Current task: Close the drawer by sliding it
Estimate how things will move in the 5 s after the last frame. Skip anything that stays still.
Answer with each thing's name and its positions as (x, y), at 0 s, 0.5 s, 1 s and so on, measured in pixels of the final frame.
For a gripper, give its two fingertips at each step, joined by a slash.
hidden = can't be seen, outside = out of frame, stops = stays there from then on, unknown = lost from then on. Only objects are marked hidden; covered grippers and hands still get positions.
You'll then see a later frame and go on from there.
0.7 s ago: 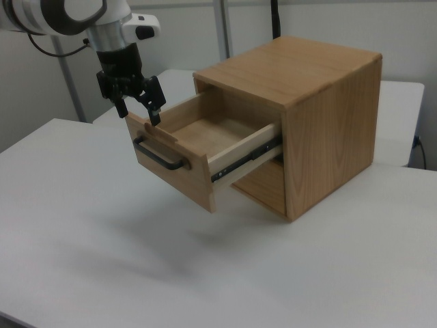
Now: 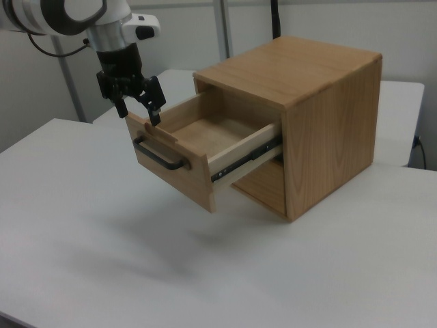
wooden drawer with black handle: (204, 145) (204, 145) (204, 145) (204, 145) (220, 136) (240, 126) (260, 115) (269, 110) stops
gripper: (156, 124)/(126, 117) (158, 126)/(125, 122) (156, 153)/(126, 150) (158, 176)/(154, 175) (170, 162)/(170, 162) (207, 135)/(207, 135) (235, 128)/(234, 128) (236, 133)/(231, 129) (167, 126)/(151, 116) (122, 125)/(102, 116) (150, 124)/(121, 118)

